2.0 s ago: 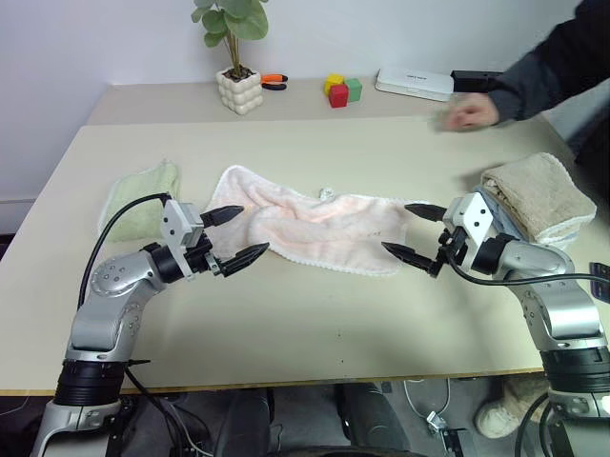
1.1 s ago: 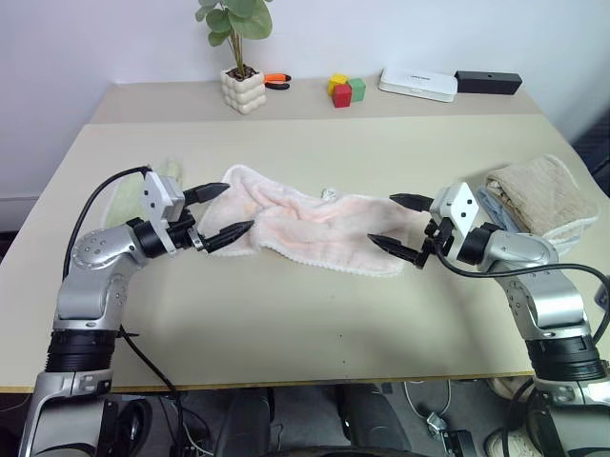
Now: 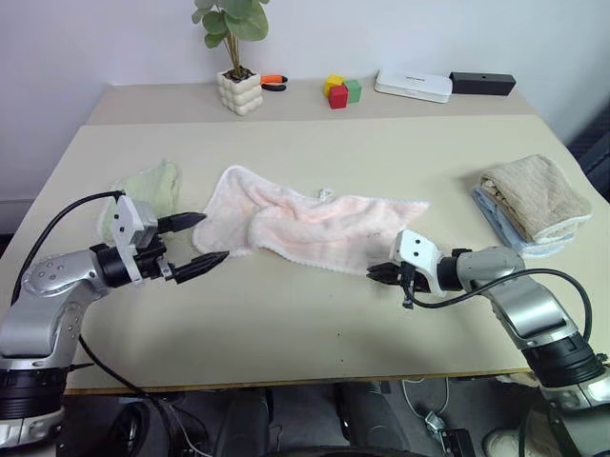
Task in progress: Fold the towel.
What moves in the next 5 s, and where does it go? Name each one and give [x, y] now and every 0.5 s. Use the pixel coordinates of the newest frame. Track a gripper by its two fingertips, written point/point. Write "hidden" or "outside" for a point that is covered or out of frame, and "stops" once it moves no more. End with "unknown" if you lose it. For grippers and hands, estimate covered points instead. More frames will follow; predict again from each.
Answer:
pink towel: [305, 225] [317, 231] [319, 230] [321, 232] [329, 252] [328, 269] [322, 272] [321, 272] [319, 272] stops
left gripper: [207, 216]/[230, 252] [206, 219]/[229, 257] [231, 232]/[249, 264] [229, 252]/[239, 259] [217, 292]/[227, 300] [208, 302]/[220, 317] [215, 261]/[231, 292] [219, 235]/[242, 259] [216, 220]/[244, 229] [211, 212]/[241, 217] [199, 212]/[231, 213]
right gripper: [367, 269]/[366, 275] [415, 273]/[415, 279] [417, 265]/[417, 271] [418, 269]/[418, 275] [440, 296]/[439, 302] [449, 301]/[448, 317] [434, 237]/[420, 264] [427, 211]/[405, 217] [417, 216]/[409, 220] stops

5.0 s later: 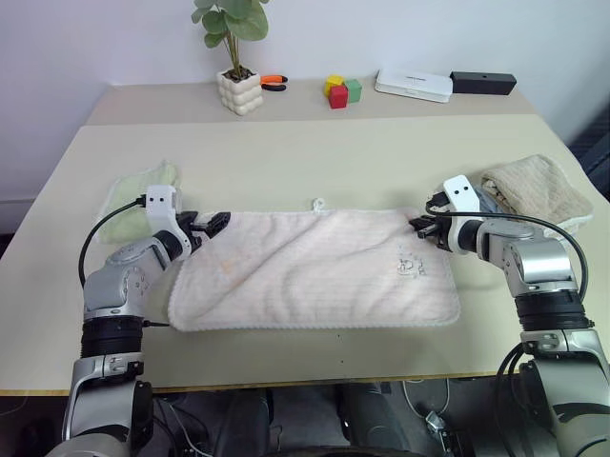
pink towel: [315, 270] [318, 270] [321, 252] [317, 191] [315, 141] [324, 233] [337, 263] [360, 207] [389, 150] [379, 166] [381, 168]
left gripper: [199, 212]/[231, 213] [212, 213]/[217, 214] [215, 173]/[220, 174] [201, 102]/[206, 101] [179, 76]/[185, 77] [201, 226]/[207, 228] [184, 264]/[190, 268] [149, 129]/[156, 130] [145, 60]/[151, 59] [246, 159]/[251, 160] [293, 178]/[299, 181]
right gripper: [416, 218]/[409, 222] [417, 219]/[411, 223] [421, 200]/[416, 203] [423, 150]/[417, 154] [452, 115]/[445, 116] [455, 236]/[447, 240] [488, 275]/[478, 281] [494, 147]/[485, 151] [497, 52]/[488, 57] [459, 102]/[450, 109] [456, 110]/[447, 115]

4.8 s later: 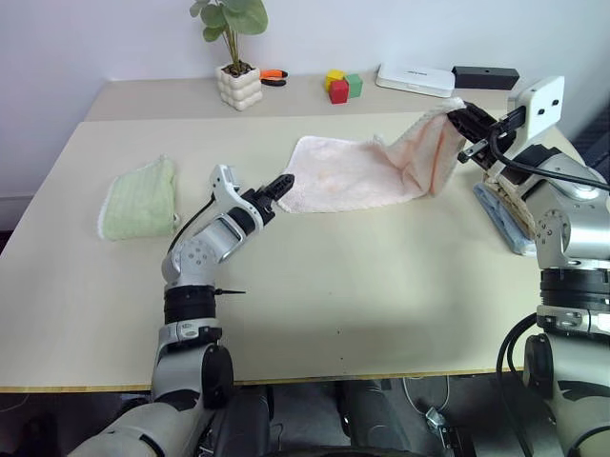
pink towel: [379, 168] [383, 169] [380, 169] [347, 191] [319, 219] [318, 220] [317, 221] [313, 209] [308, 197] [310, 154] [325, 103]
left gripper: [288, 174]/[295, 177] [301, 184]/[307, 187] [293, 186]/[297, 189] [243, 221]/[249, 224] [217, 244]/[226, 248] [217, 167]/[225, 170] [221, 189]/[228, 194] [216, 165]/[223, 169] [212, 141]/[218, 145] [208, 122]/[213, 125] outside
right gripper: [456, 109]/[447, 114] [456, 111]/[447, 117] [455, 113]/[446, 119] [444, 125]/[437, 129] [435, 135]/[427, 140] [430, 138]/[422, 143] [432, 142]/[424, 147] [431, 140]/[424, 145] [431, 138]/[423, 143] [439, 104]/[432, 108] [454, 65]/[448, 70]

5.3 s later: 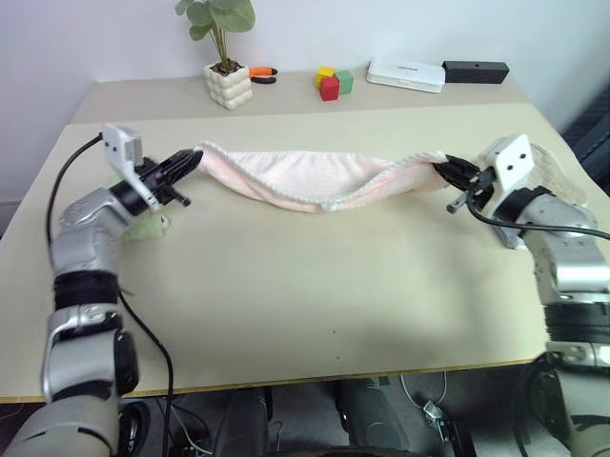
pink towel: [323, 178] [322, 216] [327, 224] [326, 226] [325, 226] [325, 229] [324, 229] [321, 230] [314, 230] stops
left gripper: [197, 149]/[204, 151] [183, 214]/[190, 218] [179, 205]/[186, 209] [188, 206]/[196, 209] [186, 207]/[201, 212] [188, 197]/[210, 204] [206, 174]/[211, 175] [214, 211]/[224, 212] [203, 198]/[233, 204] [213, 186]/[237, 213] [218, 201]/[237, 239]
right gripper: [439, 158]/[432, 163] [457, 208]/[449, 212] [467, 200]/[460, 203] [448, 192]/[441, 196] [449, 184]/[431, 198] [449, 174]/[423, 197] [430, 167]/[425, 170] [445, 202]/[438, 205] [448, 184]/[440, 186] [432, 217]/[425, 217] [426, 222]/[418, 222]

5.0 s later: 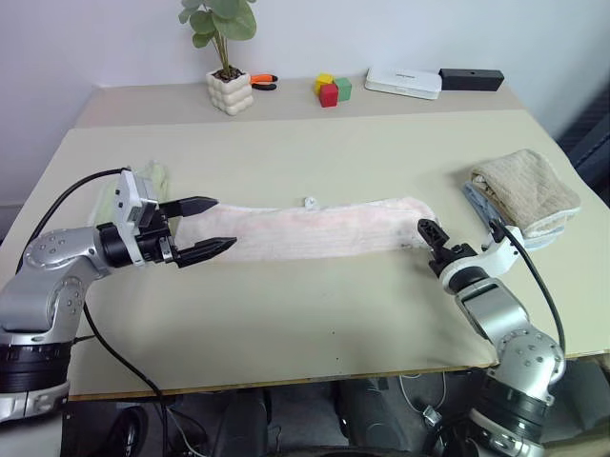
pink towel: [311, 230] [315, 229] [330, 226] [303, 228] [299, 230] [297, 231] [297, 231] [298, 231] [300, 231] [304, 230] [311, 230]
left gripper: [218, 201]/[237, 239] [220, 208]/[240, 244] [225, 217]/[242, 252] [222, 214]/[241, 248] [218, 214]/[239, 248] [235, 225]/[255, 251] [231, 230]/[253, 256] [228, 243]/[245, 261] [223, 258]/[234, 264] [225, 255]/[233, 256] [231, 242]/[237, 243]
right gripper: [426, 222]/[418, 222] [436, 222]/[430, 223] [441, 206]/[435, 208] [346, 219]/[338, 226] [315, 234]/[300, 256] [349, 169]/[318, 185] [335, 218]/[330, 221] [348, 213]/[338, 229] [365, 205]/[350, 237] [377, 198]/[358, 238] [381, 193]/[360, 231]

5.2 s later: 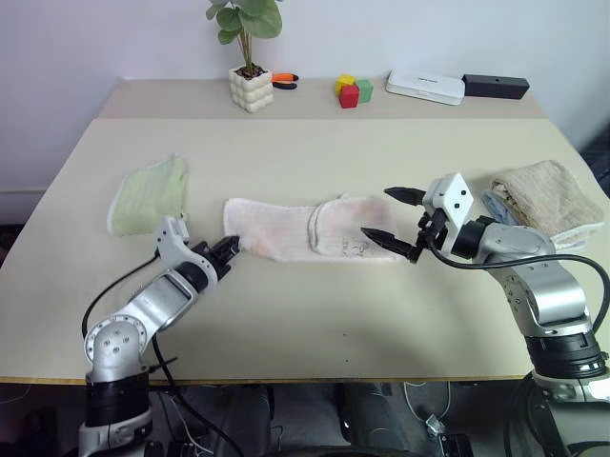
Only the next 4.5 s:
pink towel: [314, 229] [343, 219] [356, 224] [361, 227] [360, 227] [360, 227] [360, 228] [361, 229] [363, 229] [369, 231]
left gripper: [234, 236]/[239, 238] [330, 205]/[337, 207] [369, 230]/[386, 238] [386, 226]/[411, 243] [342, 186]/[357, 195] [335, 199]/[342, 199] [318, 212]/[326, 213] [320, 218]/[328, 220] [329, 225]/[337, 226] [343, 231]/[350, 232]
right gripper: [383, 190]/[360, 228] [441, 182]/[413, 218] [448, 178]/[416, 213] [445, 160]/[410, 191] [405, 153]/[387, 166] [379, 193]/[373, 196] [384, 207]/[377, 209] [406, 204]/[395, 218] [432, 199]/[417, 229] [453, 194]/[433, 235]

